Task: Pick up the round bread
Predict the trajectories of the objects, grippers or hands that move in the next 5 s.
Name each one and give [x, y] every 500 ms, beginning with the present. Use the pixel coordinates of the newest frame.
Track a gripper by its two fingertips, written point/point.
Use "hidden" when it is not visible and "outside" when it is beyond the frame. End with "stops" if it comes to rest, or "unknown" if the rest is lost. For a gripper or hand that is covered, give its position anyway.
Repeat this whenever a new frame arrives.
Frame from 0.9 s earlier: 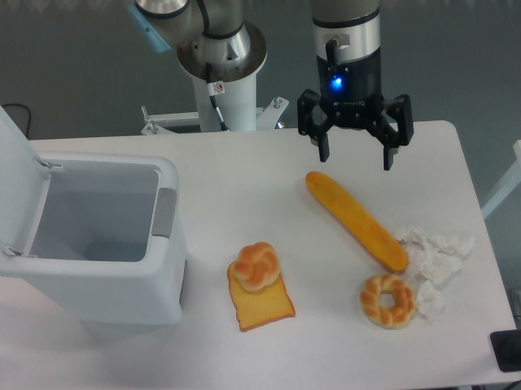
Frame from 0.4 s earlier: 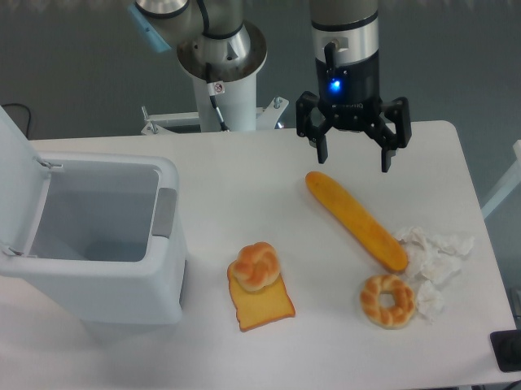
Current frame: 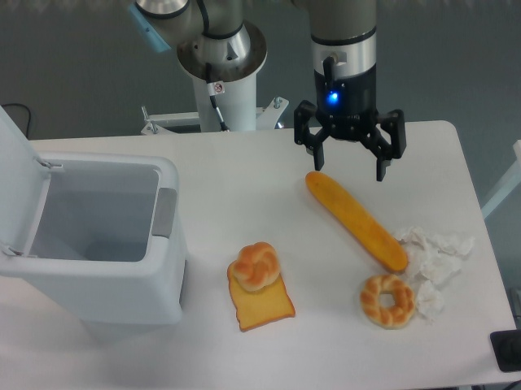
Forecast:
gripper: [377, 179]/[320, 169] [366, 193]/[313, 181] [342, 210]/[294, 194] [317, 226]/[272, 207] [310, 234]/[264, 217] [302, 241]/[257, 224] [294, 251]/[252, 234] [280, 255]/[239, 237] [278, 261]/[238, 243] [281, 267]/[241, 250] [289, 276]/[249, 258]

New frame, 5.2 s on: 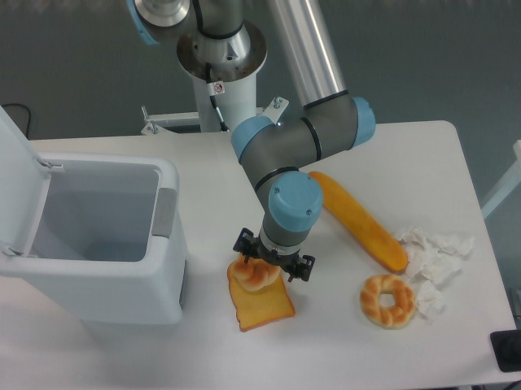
round knotted bread roll: [256, 266] [256, 266] [256, 267] [256, 268] [255, 271] [256, 273] [260, 277] [272, 271] [285, 266] [299, 244] [315, 204]
gripper: [289, 277]/[249, 259] [289, 279]/[249, 261] [288, 279]/[248, 262] [287, 280]/[247, 263] [285, 283]/[246, 265] [281, 283]/[250, 269] [266, 277]/[264, 276] [274, 282]/[273, 282] [295, 270]/[294, 269] [298, 248]/[297, 247] [325, 195]/[324, 194]

